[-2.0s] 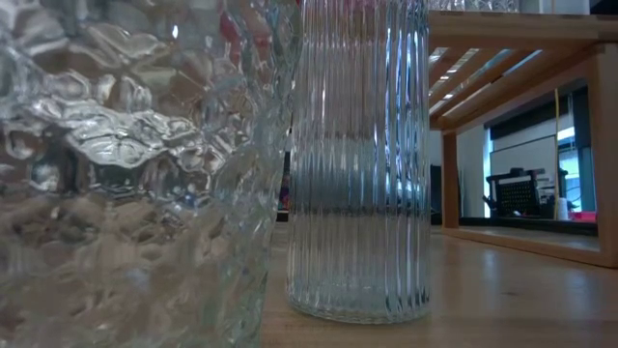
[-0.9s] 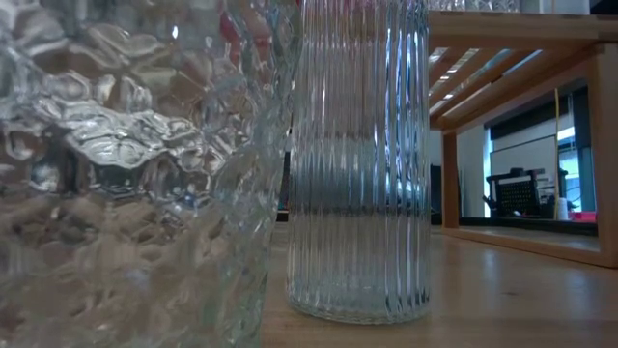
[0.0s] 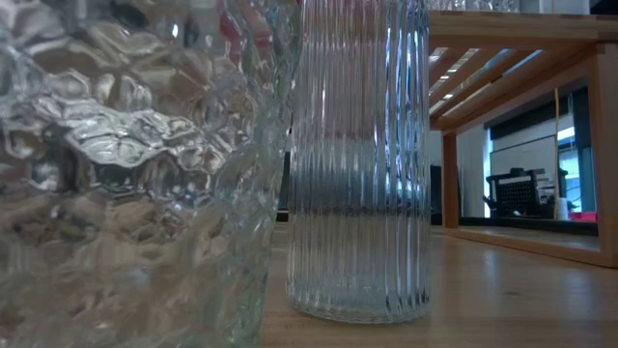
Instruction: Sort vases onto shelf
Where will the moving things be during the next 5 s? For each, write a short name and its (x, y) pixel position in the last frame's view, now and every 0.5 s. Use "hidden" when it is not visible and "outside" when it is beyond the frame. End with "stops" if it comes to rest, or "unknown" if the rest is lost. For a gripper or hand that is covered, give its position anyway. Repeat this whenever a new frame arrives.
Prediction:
hammered clear glass vase: (137, 168) (137, 168) (137, 168) (137, 168) (137, 168) (137, 168) (137, 168) (138, 168) (144, 168) (149, 168) (160, 169)

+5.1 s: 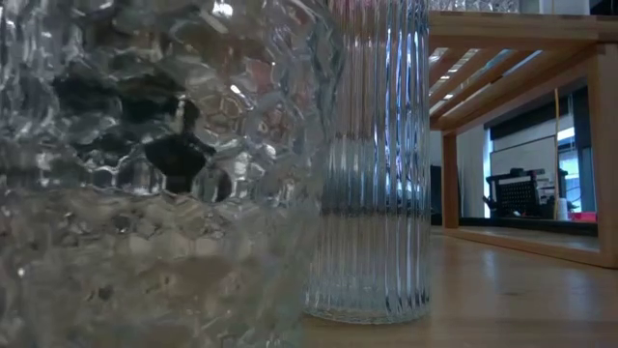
hammered clear glass vase: (162, 169) (189, 168) (100, 121) (108, 43) hidden hidden hidden hidden hidden hidden hidden

